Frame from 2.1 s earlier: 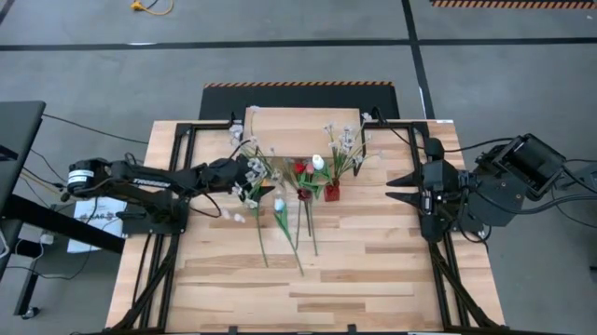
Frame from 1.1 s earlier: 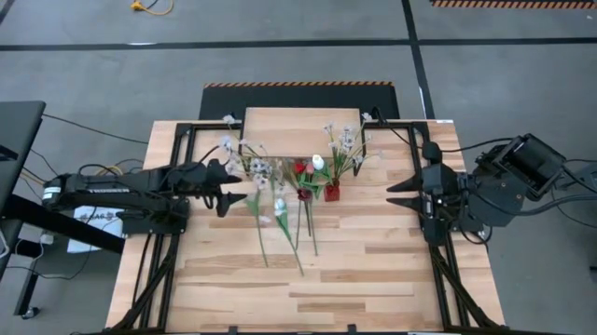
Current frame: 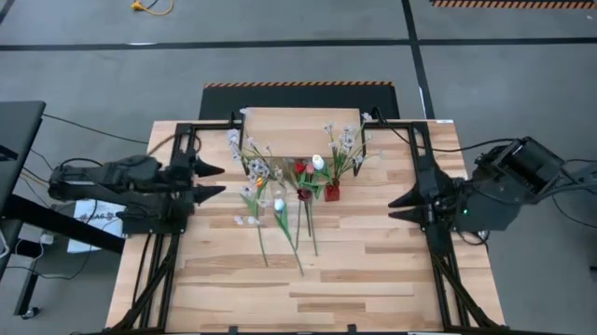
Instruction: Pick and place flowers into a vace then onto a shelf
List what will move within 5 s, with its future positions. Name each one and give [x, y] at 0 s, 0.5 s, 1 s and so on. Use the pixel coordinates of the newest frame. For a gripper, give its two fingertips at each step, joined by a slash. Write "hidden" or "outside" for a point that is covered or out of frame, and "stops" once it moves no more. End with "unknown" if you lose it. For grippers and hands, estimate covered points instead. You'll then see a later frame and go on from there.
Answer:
white tulip: [286, 231] [286, 231] [286, 231] [286, 231] [286, 231] [286, 231] [286, 231] [286, 231] [283, 232] [278, 234] [252, 237]
robot's left gripper: [225, 171]/[226, 187] [212, 182]/[202, 202] [203, 196]/[187, 218] [203, 197]/[187, 218] [203, 198]/[188, 219] stops
robot's right gripper: [388, 215]/[388, 208] [366, 239]/[367, 232] [327, 263]/[331, 259] [293, 263]/[298, 261] [283, 254]/[288, 252] [289, 265]/[293, 263] [290, 273]/[297, 268] [295, 271]/[303, 265] [298, 278]/[305, 273] [301, 280]/[301, 280] [294, 303]/[294, 303]

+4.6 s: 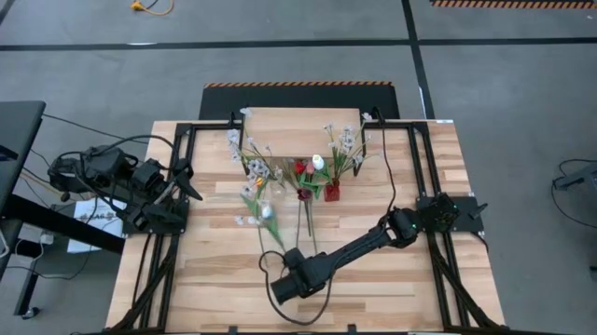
white tulip: [277, 234] [246, 238] [215, 241] [201, 228] [191, 211] [181, 195] [184, 194] [185, 189] [196, 176] [228, 160] [253, 146]
robot's left gripper: [203, 199]/[187, 220] [202, 201]/[185, 221] [199, 198]/[181, 219] [202, 199]/[183, 219] [212, 208]/[192, 227] [210, 210]/[198, 222] [205, 216]/[204, 217] [205, 212]/[205, 212] [230, 195]/[230, 195] [261, 158]/[261, 158] [270, 156]/[270, 156]
robot's right gripper: [301, 282]/[301, 282] [290, 307]/[290, 307] [258, 281]/[258, 281] [243, 249]/[243, 249] [234, 224]/[234, 224] [233, 226]/[233, 226] [233, 229]/[233, 228] [233, 244]/[235, 235] [271, 231]/[272, 222] [333, 207]/[332, 198] [343, 199]/[343, 190]

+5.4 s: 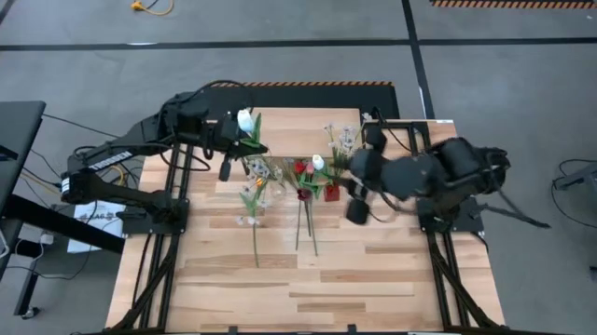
white tulip: [252, 138] [253, 146] [253, 147] [260, 148] [264, 150] [262, 151] [265, 148] [268, 143] [269, 139] [275, 141] [282, 144]
robot's left gripper: [267, 151]/[267, 151] [266, 160]/[266, 160] [266, 160]/[266, 160] [274, 159]/[274, 159] [275, 162]/[275, 163] [276, 158]/[274, 165] [264, 149]/[262, 165] [230, 132]/[229, 150] [204, 128]/[204, 146] stops
robot's right gripper: [328, 175]/[331, 166] [281, 159]/[284, 151] [257, 158]/[260, 142] [258, 149]/[261, 138] [260, 143]/[261, 140] [260, 143]/[260, 142] [261, 142]/[261, 142] [269, 125]/[269, 125] [268, 126]/[268, 126] [280, 123]/[280, 123] [283, 131]/[283, 131]

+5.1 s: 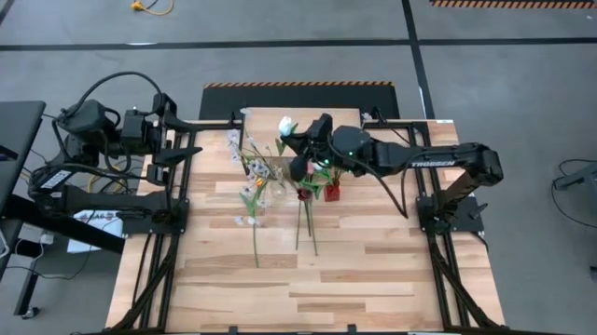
white tulip: [284, 144] [284, 151] [285, 156] [282, 160] [281, 164] [280, 169] [279, 174] stops
robot's left gripper: [204, 129]/[203, 147] [204, 128]/[203, 146] [204, 128]/[203, 146] [204, 128]/[203, 146] [204, 129]/[203, 146] [205, 129]/[203, 147] [202, 137]/[201, 154] [195, 169]/[193, 182] [185, 164]/[189, 169] [188, 126]/[181, 131] [219, 199]/[204, 212]
robot's right gripper: [282, 134]/[282, 134] [282, 140]/[282, 140] [283, 146]/[283, 146] [280, 153]/[283, 147] [278, 165]/[283, 156] [283, 168]/[287, 158] [284, 167]/[287, 155] [312, 154]/[316, 142] [332, 132]/[339, 121] [355, 127]/[361, 116] [367, 124]/[373, 114]

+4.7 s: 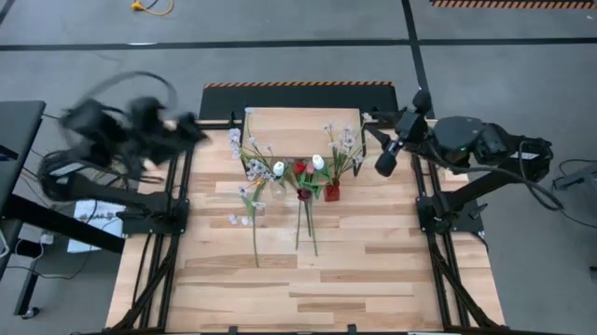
orange tulip: [254, 215] [254, 215] [254, 215] [254, 215] [254, 215] [254, 215] [254, 215] [254, 215] [254, 215] [256, 215] [258, 227]
robot's left gripper: [214, 143]/[201, 153] [218, 231]/[208, 243] [223, 248]/[225, 259] [230, 256]/[238, 265] [243, 253]/[254, 257] [243, 240]/[255, 244] [252, 247]/[262, 249] [253, 245]/[264, 247] [247, 246]/[257, 247] [250, 246]/[251, 246] [249, 259]/[249, 259]
robot's right gripper: [364, 125]/[370, 115] [365, 127]/[371, 117] [364, 141]/[369, 129] [367, 146]/[371, 134] [370, 145]/[375, 132] stops

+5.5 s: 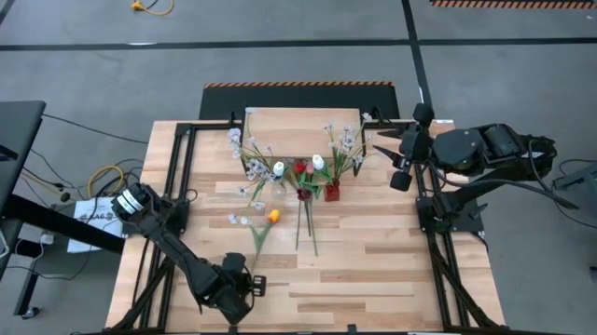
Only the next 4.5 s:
orange tulip: [260, 243] [265, 248] [276, 262] [285, 257] [300, 235] [312, 208] [323, 200] [335, 202] [341, 208] [345, 216]
robot's left gripper: [250, 282]/[250, 282] [247, 288]/[247, 288] [243, 303]/[243, 303] [246, 296]/[246, 296] [260, 260]/[260, 260] [272, 239]/[272, 239] [280, 226]/[280, 226] [292, 226]/[292, 226] stops
robot's right gripper: [373, 146]/[377, 135] [373, 145]/[377, 134] [371, 146]/[376, 133] [380, 126]/[386, 116] [403, 152]/[400, 138] [397, 207]/[391, 191] [374, 225]/[369, 205] [336, 226]/[332, 203] [322, 226]/[319, 205] [320, 215]/[320, 214]

